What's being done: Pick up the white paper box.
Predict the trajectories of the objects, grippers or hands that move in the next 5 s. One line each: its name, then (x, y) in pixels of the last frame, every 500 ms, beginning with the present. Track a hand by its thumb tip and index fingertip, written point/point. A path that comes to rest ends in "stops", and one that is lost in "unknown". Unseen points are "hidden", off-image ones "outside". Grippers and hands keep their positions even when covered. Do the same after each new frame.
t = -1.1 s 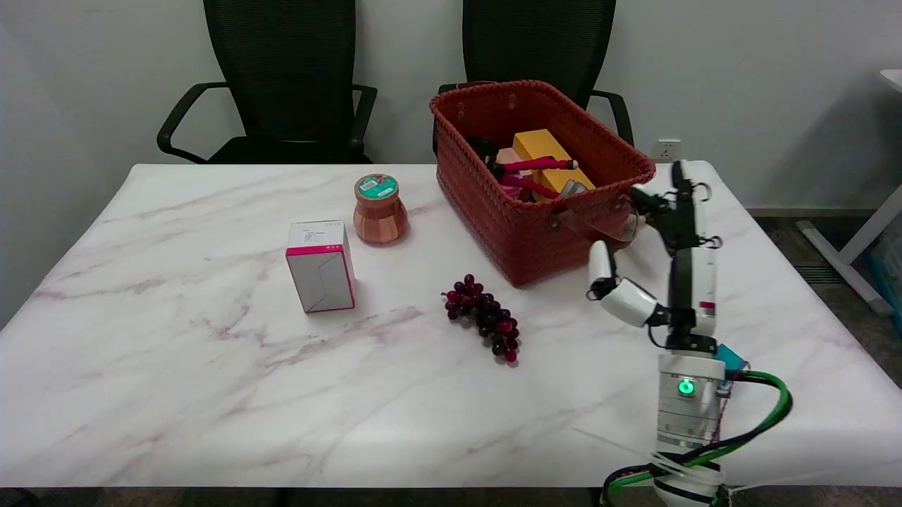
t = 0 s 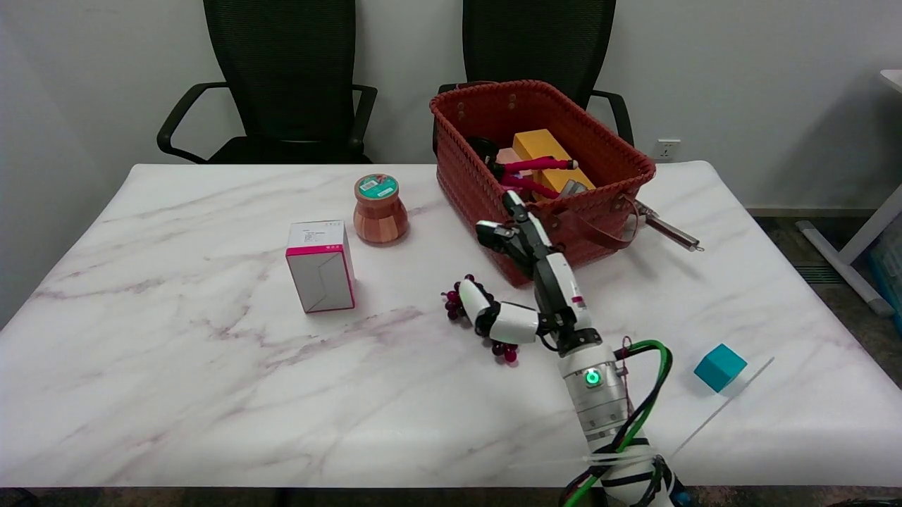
robot hand: (462, 283)/(478, 228) (431, 284)/(449, 229) (400, 284)/(420, 229) (369, 284)/(390, 230) (355, 283)/(387, 223) (341, 282)/(384, 217) (329, 277)/(373, 215) (317, 272)/(360, 215) (304, 266)/(347, 215) (300, 269)/(341, 212) (297, 272)/(335, 215)

